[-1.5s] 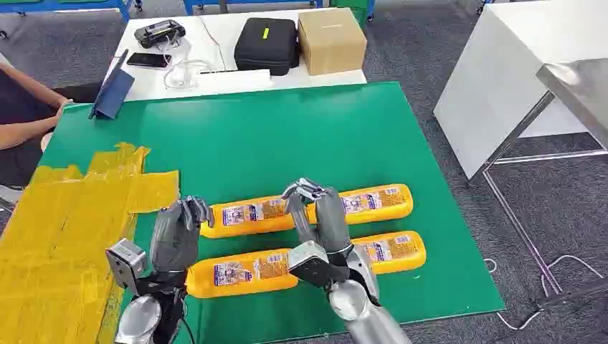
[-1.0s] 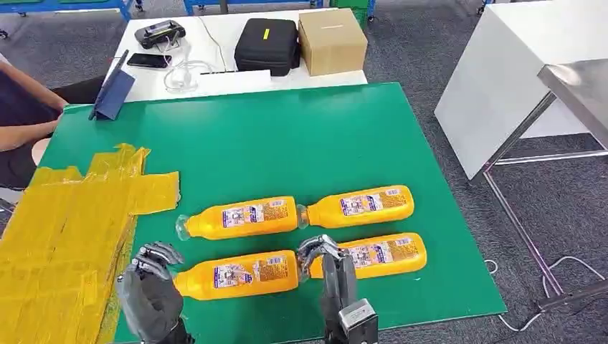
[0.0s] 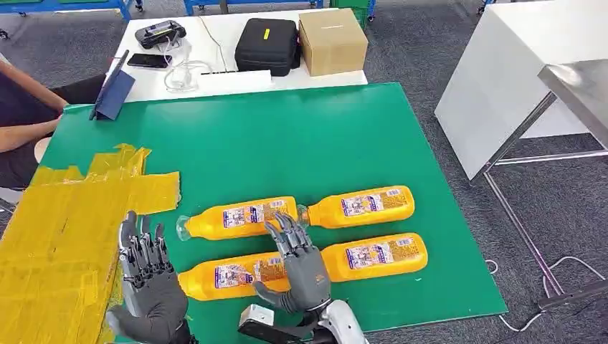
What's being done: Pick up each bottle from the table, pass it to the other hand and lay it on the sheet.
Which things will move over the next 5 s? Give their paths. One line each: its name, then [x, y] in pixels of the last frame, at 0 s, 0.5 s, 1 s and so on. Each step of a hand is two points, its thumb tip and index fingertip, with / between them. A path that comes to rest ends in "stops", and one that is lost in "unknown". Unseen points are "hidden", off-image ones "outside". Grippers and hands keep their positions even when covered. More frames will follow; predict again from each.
orange detergent bottle: [235, 275] [235, 275] [235, 275] [235, 275] [235, 275] [234, 276] [235, 272] [236, 270] [212, 261] [196, 257] [194, 256]
left robot hand: [110, 314]/[130, 212] [114, 312]/[138, 211] [118, 310]/[145, 211] [125, 306]/[156, 211] [129, 303]/[161, 213] [98, 311]/[113, 231] [10, 341]/[14, 285] [5, 343]/[3, 301] [108, 298]/[89, 269] [174, 286]/[152, 256] [189, 292]/[169, 256]
right robot hand: [257, 284]/[267, 224] [255, 292]/[258, 231] [253, 300]/[250, 239] [263, 305]/[257, 248] [262, 300]/[257, 258] [260, 300]/[257, 258] [260, 297]/[260, 255] [261, 297]/[262, 254] [253, 290]/[256, 244] [245, 287]/[251, 240] [245, 286]/[252, 238]

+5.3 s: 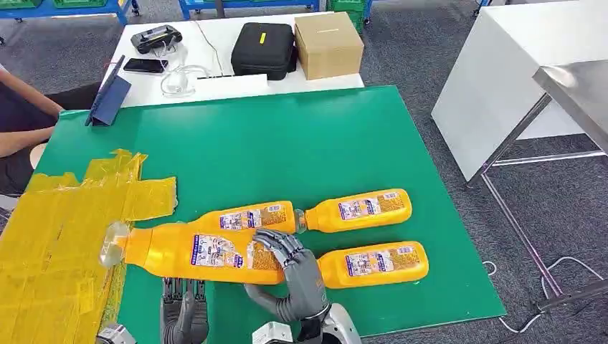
orange detergent bottle: [196, 255] [190, 268] [184, 281] [177, 289] [177, 288] [141, 280] [87, 282] [101, 264] [115, 246] [125, 229] [123, 222]
left robot hand: [189, 293]/[168, 255] [192, 291]/[169, 254] [195, 290]/[171, 253] [193, 287]/[173, 258] [197, 284]/[175, 257] [180, 275]/[145, 245] [136, 267]/[88, 243] [135, 261]/[108, 231] [134, 254]/[127, 219] [132, 248]/[141, 207] [132, 245]/[137, 199]
right robot hand: [246, 285]/[254, 237] [241, 293]/[242, 247] [236, 301]/[229, 256] [232, 308]/[223, 262] [233, 314]/[225, 258] [235, 322]/[236, 252] [242, 318]/[248, 243] [242, 266]/[241, 205] [242, 213]/[234, 167] [240, 177]/[226, 144] [236, 208]/[225, 178]
human hand on the right: outside outside outside outside [93, 99]/[103, 93] [95, 91]/[105, 86] [97, 86]/[106, 83] stops

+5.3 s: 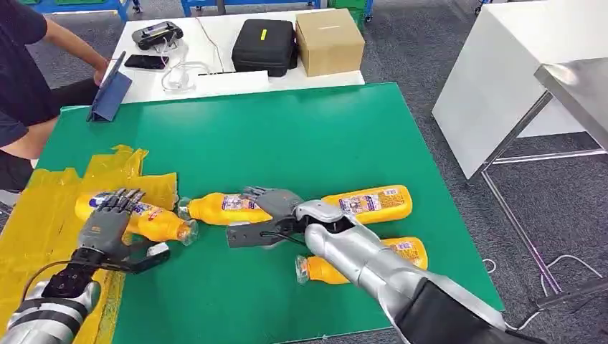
orange detergent bottle: [134, 218] [133, 220] [133, 222] [133, 222] [116, 216] [72, 201] [82, 156] [128, 90] [137, 75] stops
orange detergent bottle: [239, 209] [245, 207] [251, 206] [257, 206] [249, 194] [231, 162] [198, 179] [154, 229] [127, 277] [120, 290] [120, 283]
orange detergent bottle: [357, 208] [361, 208] [367, 209] [371, 210] stops
left robot hand: [143, 243]/[143, 193] [152, 243]/[144, 195] [132, 218]/[123, 170] [107, 204]/[98, 147] [96, 215]/[92, 156] [79, 246]/[92, 194] [89, 264]/[95, 218] [116, 272]/[99, 234] [116, 285]/[104, 224] [114, 298]/[104, 248] [133, 288]/[106, 254]
right robot hand: [247, 226]/[241, 196] [257, 228]/[253, 198] [264, 225]/[261, 194] [267, 224]/[266, 194] [263, 219]/[265, 186] [254, 207]/[262, 164] [233, 227]/[236, 179] [204, 267]/[195, 218] [186, 307]/[168, 259] [182, 320]/[160, 272] [186, 319]/[168, 264]
human hand on the left: outside outside outside [68, 114]/[72, 125] [77, 129]/[82, 142] [73, 158]/[67, 172] [89, 139]/[89, 150] [118, 88]/[135, 94] [80, 55]/[104, 70] outside outside

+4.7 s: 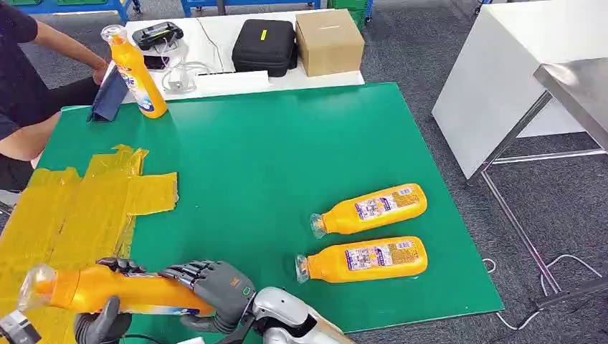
orange detergent bottle: [120, 291] [121, 278] [93, 283] [90, 284] [119, 282] [123, 273] [126, 265] [131, 261] [116, 251] [96, 220] [98, 146]
left robot hand: [115, 298]/[105, 259] [144, 281]/[106, 250] [125, 299]/[114, 256] [125, 305]/[130, 256] [143, 295]/[146, 244] [116, 290]/[105, 234] [90, 285]/[65, 224] [68, 282]/[32, 215] [75, 277]/[39, 208] [83, 268]/[50, 199] [90, 258]/[64, 193]
right robot hand: [182, 320]/[160, 273] [189, 317]/[174, 258] [250, 314]/[239, 241] [301, 315]/[292, 234] [334, 320]/[324, 240] [350, 317]/[346, 242] [367, 314]/[367, 245] [383, 309]/[385, 247] [389, 303]/[387, 245] [393, 295]/[387, 243] [398, 279]/[390, 239]
human hand on the left: outside outside outside outside outside outside outside [56, 88]/[67, 99] [47, 146]/[49, 169] [58, 196]/[52, 228] [79, 146]/[91, 161]

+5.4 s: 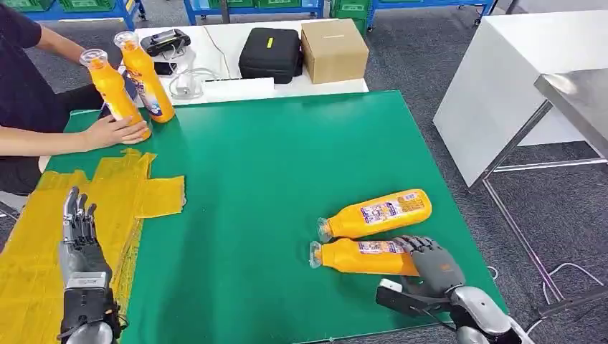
orange detergent bottle: [373, 258] [355, 258] [292, 204] [230, 176] [212, 177] [187, 229] [174, 254] [170, 254] [166, 255] [168, 266] [178, 275]
left robot hand: [101, 255]/[75, 188] [79, 252]/[118, 201] [127, 299]/[146, 233] [186, 292]/[181, 218] [201, 292]/[190, 215] [190, 293]/[176, 222] [189, 299]/[174, 223] [196, 286]/[151, 231] [197, 274]/[131, 237] [193, 279]/[136, 241] [198, 291]/[150, 249]
right robot hand: [402, 279]/[394, 239] [390, 279]/[376, 241] [317, 241]/[315, 195] [263, 217]/[261, 171] [247, 217]/[245, 172] [214, 259]/[210, 214] [204, 275]/[191, 230] [203, 283]/[196, 237] [203, 294]/[200, 246] [205, 305]/[202, 259] [211, 310]/[207, 265]
human hand on the left: [112, 116]/[136, 119] [111, 114]/[134, 126] [65, 84]/[72, 91] outside outside outside outside outside outside outside outside

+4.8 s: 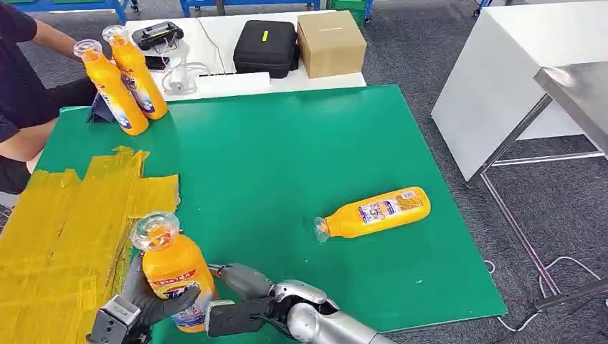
orange detergent bottle: [176, 275] [181, 276] [187, 278] [173, 267] [131, 258] [47, 225] [123, 267] [139, 275] [155, 287] [162, 296] [162, 296]
left robot hand: [197, 290]/[147, 249] [201, 292]/[153, 249] [205, 295]/[159, 249] [197, 283]/[142, 240] [142, 280]/[149, 229] [71, 242]/[37, 203] [143, 281]/[150, 231] [162, 288]/[168, 236] [193, 296]/[183, 238] [184, 280]/[145, 223] [140, 277]/[93, 215]
right robot hand: [210, 310]/[206, 266] [214, 309]/[209, 262] [217, 309]/[212, 258] [254, 292]/[243, 239] [279, 286]/[264, 232] [284, 281]/[266, 229] [283, 279]/[265, 226] [283, 276]/[265, 223] [286, 274]/[269, 221] [290, 283]/[282, 223] [378, 281]/[389, 218]

